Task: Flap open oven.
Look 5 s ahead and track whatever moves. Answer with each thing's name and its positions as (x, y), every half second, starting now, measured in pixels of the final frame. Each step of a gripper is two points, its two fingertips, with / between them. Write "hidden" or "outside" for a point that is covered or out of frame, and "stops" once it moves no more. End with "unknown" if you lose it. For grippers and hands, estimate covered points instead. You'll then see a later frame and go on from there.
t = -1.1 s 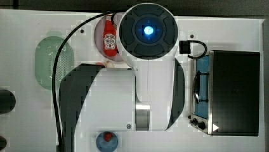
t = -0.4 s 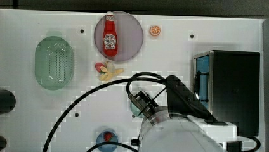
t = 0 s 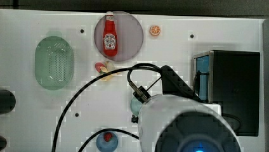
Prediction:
blue oven door with black handle: (202, 87) (202, 87) (202, 87) (202, 87) (202, 87) (202, 87) (200, 86) (197, 86) (194, 86) (186, 86) (180, 86)
gripper: (157, 111)/(149, 102) (167, 109)/(160, 102) (184, 95)/(176, 91) (195, 96)/(188, 94) (209, 94)/(202, 92) (211, 93)/(204, 91) (206, 93)/(200, 91) (207, 92)/(201, 91) (195, 89)/(189, 89) (176, 87)/(170, 87) (165, 88)/(160, 89)

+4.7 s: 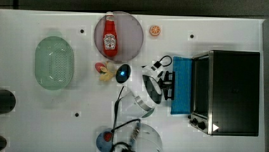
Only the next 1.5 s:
gripper: (169, 87)/(164, 87) (163, 88)/(159, 89) (163, 88)/(158, 88) (156, 77)/(151, 76)

